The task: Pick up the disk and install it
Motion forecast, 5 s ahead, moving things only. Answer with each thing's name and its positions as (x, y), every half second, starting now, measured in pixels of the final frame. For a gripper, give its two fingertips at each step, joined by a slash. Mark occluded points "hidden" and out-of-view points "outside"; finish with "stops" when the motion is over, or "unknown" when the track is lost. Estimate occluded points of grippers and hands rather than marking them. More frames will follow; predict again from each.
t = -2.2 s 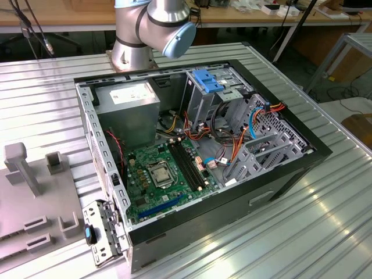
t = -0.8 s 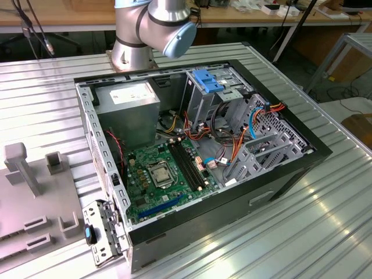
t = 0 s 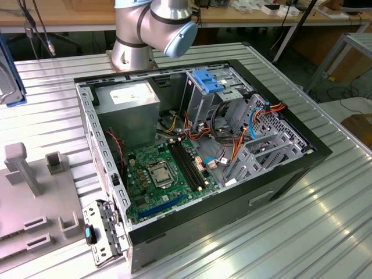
hard disk in blue caddy: (3, 71) (12, 62) (22, 54) (35, 50) (50, 48) (65, 47) (81, 46) (97, 46) (113, 45) (126, 45) (132, 46)
gripper: outside outside outside (5, 18)/(7, 28) (32, 17)/(35, 27) (48, 16)/(52, 26) (68, 16)/(73, 25) (85, 15)/(90, 24) (106, 15)/(112, 23) (111, 15)/(117, 24) (122, 18)/(128, 27)

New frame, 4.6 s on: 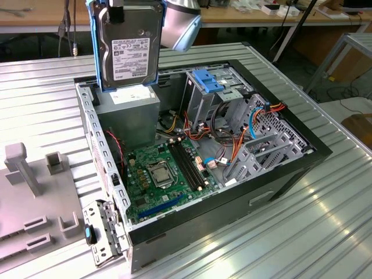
hard disk in blue caddy: (127, 45) (134, 47) (145, 50) (157, 50) (165, 52) (171, 55) (174, 58) (177, 60) (180, 63) (183, 66) (187, 66)
gripper: (113, 15)/(119, 24) (123, 19)/(129, 28) (132, 22)/(138, 31) (146, 23)/(153, 32) (154, 25)/(161, 34) (161, 29)/(169, 38) (166, 33)/(174, 42) (172, 38)/(180, 48) stops

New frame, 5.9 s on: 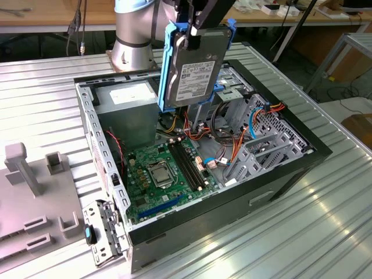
hard disk in blue caddy: (194, 66) (201, 74) (208, 80) (216, 83) (223, 87) (230, 90) (237, 93) (243, 94) (248, 96) (253, 98) (258, 101)
gripper: (187, 40)/(195, 49) (196, 51)/(205, 61) (200, 52)/(210, 62) (208, 59)/(218, 70) (221, 61)/(231, 72) (231, 65)/(241, 76) (236, 67)/(247, 78) (241, 68)/(252, 79) (245, 70)/(256, 80) (251, 73)/(262, 84) (259, 75)/(269, 86)

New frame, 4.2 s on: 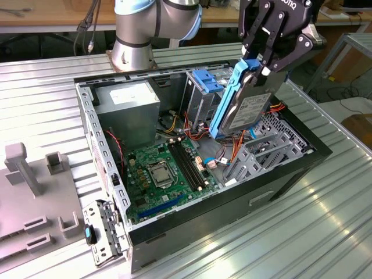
hard disk in blue caddy: (250, 97) (255, 99) (260, 101) (266, 101) (271, 101) (274, 102) (278, 105) (282, 108) (283, 110) (284, 112) (285, 113)
gripper: (248, 71)/(258, 82) (255, 74)/(266, 85) (261, 76)/(271, 86) (267, 76)/(278, 86) (273, 75)/(283, 86) (277, 77)/(287, 87) (280, 81)/(291, 92) (285, 82)/(296, 93) (287, 84)/(299, 95) (289, 86)/(300, 97) (289, 89)/(301, 100)

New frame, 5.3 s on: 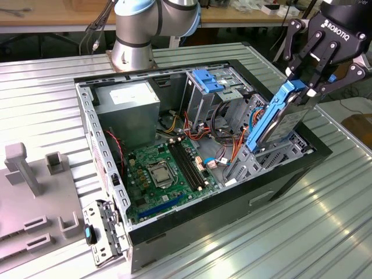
gripper: (290, 89)/(301, 100) (290, 90)/(301, 101) (290, 91)/(301, 101) (289, 92)/(300, 103) (289, 93)/(300, 104) (289, 94)/(300, 105) (289, 96)/(299, 106) (288, 97)/(299, 108) stops

